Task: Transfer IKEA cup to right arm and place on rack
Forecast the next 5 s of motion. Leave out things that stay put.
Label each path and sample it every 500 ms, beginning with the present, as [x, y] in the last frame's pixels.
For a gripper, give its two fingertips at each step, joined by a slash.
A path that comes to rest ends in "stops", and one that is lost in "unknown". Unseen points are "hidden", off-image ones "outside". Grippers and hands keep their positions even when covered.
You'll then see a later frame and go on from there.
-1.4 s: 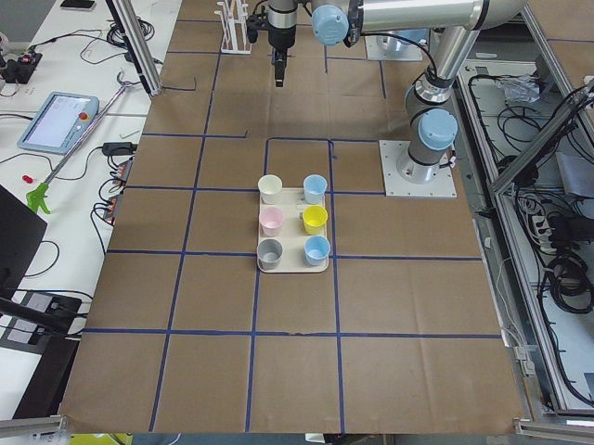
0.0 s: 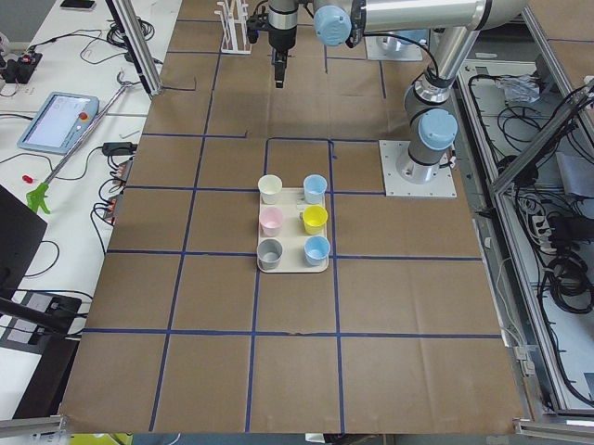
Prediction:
cream cup: [270, 189] [270, 189] [270, 189] [270, 189] [270, 189] [270, 189] [270, 189] [269, 187] [268, 184] [262, 163] [245, 111]
robot's left gripper: [279, 88]/[282, 70] [277, 115]/[278, 94] [286, 149]/[285, 127] [281, 162]/[280, 139] [276, 177]/[276, 155] [275, 186]/[276, 165] [275, 189]/[276, 168] [274, 187]/[275, 174] [272, 180]/[272, 180] [265, 159]/[265, 158] [250, 103]/[250, 103]
robot's right gripper: outside outside outside outside outside outside outside outside [291, 7]/outside [278, 8]/[279, 1] outside/[278, 3]

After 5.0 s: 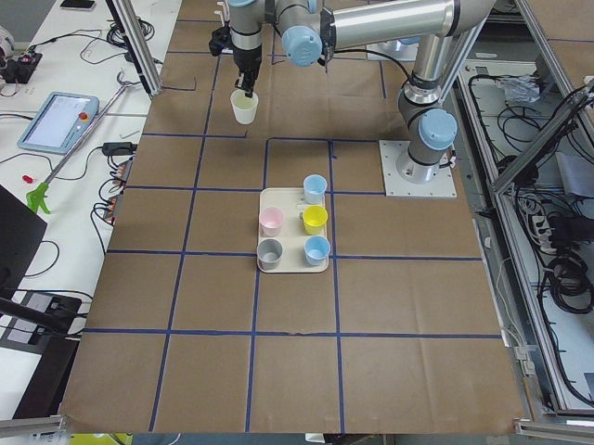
cream cup: [244, 107] [240, 78] [236, 49] [241, 31] [258, 29] [274, 27] [277, 27] stops
robot's left gripper: [250, 99]/[250, 99] [247, 55]/[247, 54] [238, 29]/[239, 29] [251, 27]/[251, 26] [271, 25]/[272, 25] [285, 24]/[286, 24] [288, 25]/[289, 25] [290, 23]/[290, 23] [290, 23]/[290, 23] [290, 23]/[290, 22] [285, 25]/[290, 22]
robot's right gripper: outside/[278, 3] outside/[281, 1] outside outside/[297, 9] outside/[298, 15] outside/[291, 21] [278, 4]/[288, 25] [274, 13]/[285, 33] [270, 13]/[281, 33] stops

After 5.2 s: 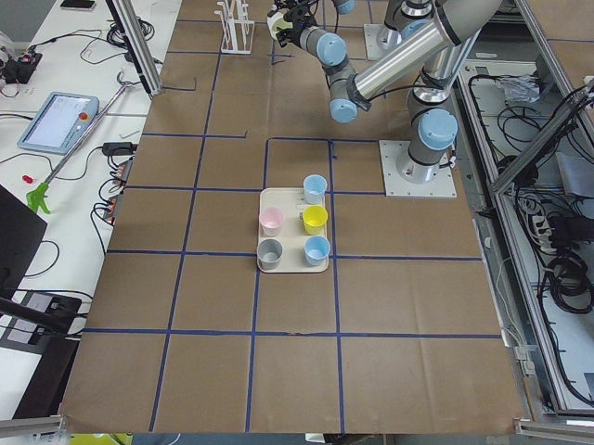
cream cup: [278, 24] [268, 18] [257, 11] hidden hidden hidden hidden [215, 2] [216, 9] [218, 15] [219, 20]
robot's left gripper: [279, 29]/[289, 22] [269, 35]/[288, 20] [260, 55]/[276, 36] [247, 88]/[254, 65] [265, 89]/[265, 70] [287, 76]/[287, 58] [287, 92]/[287, 72] [292, 112]/[292, 92] [305, 150]/[305, 128] [317, 163]/[317, 142] [318, 176]/[318, 155]
robot's right gripper: [270, 18]/[278, 33] [269, 17]/[277, 32] [254, 1]/[262, 17] outside outside outside outside outside [213, 6]/outside [213, 5]/outside outside

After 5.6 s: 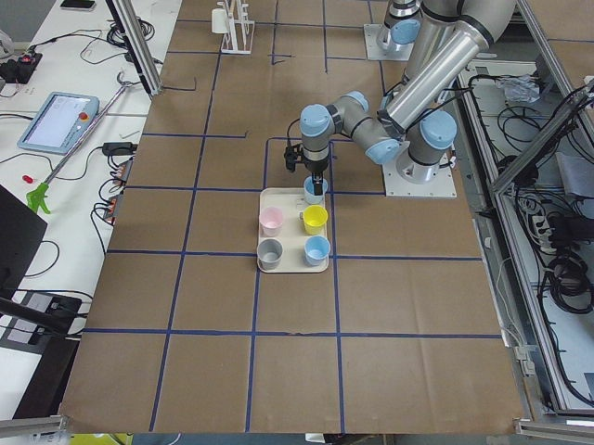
light blue cup: [315, 189] [315, 191] [311, 192] [291, 170] [258, 117] [245, 83] [241, 57] [238, 32] [246, 26] [256, 26] [266, 25]
robot's left gripper: [318, 195]/[317, 174] [317, 194]/[316, 175] [313, 187]/[313, 183] [294, 167]/[294, 167] [259, 106]/[260, 106] [237, 59]/[238, 58] [221, 28]/[222, 27] [242, 22]/[242, 21] [269, 28]/[270, 28] [278, 24]/[279, 24] [278, 23]/[279, 23]
robot's right gripper: outside outside outside outside/[267, 1] outside/[270, 5] outside/[276, 5] outside/[279, 13] outside/[276, 18] outside/[273, 21] [259, 6]/[273, 27] [260, 10]/[275, 30]

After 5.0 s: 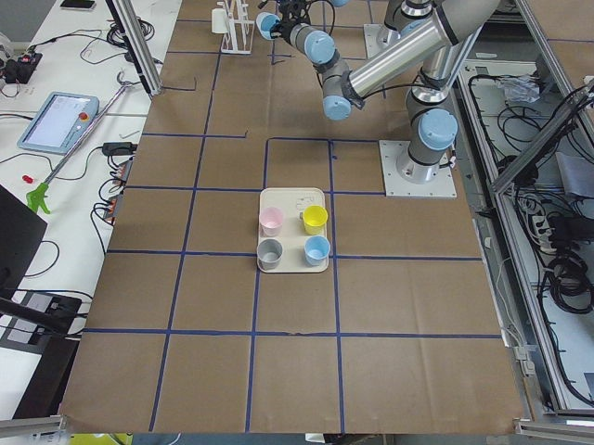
light blue cup: [267, 25] [267, 25] [267, 25] [267, 25] [267, 25] [265, 23] [264, 21] [255, 14] [240, 2] hidden hidden
robot's left gripper: [278, 23]/[279, 23] [278, 23]/[278, 23] [278, 23]/[278, 22] [277, 23]/[278, 22] [277, 22]/[278, 22] [273, 24]/[282, 21] [266, 27]/[289, 18] [253, 37]/[275, 26] [238, 66]/[252, 47] [253, 88]/[256, 67] [274, 87]/[274, 69]
robot's right gripper: [260, 10]/[275, 31] [261, 13]/[276, 33] [259, 11]/[274, 32] [256, 15]/[272, 35] [256, 18]/[271, 36] [257, 20]/[268, 35] [256, 20]/[268, 34] [244, 9]/[254, 24] outside/[235, 0] outside outside

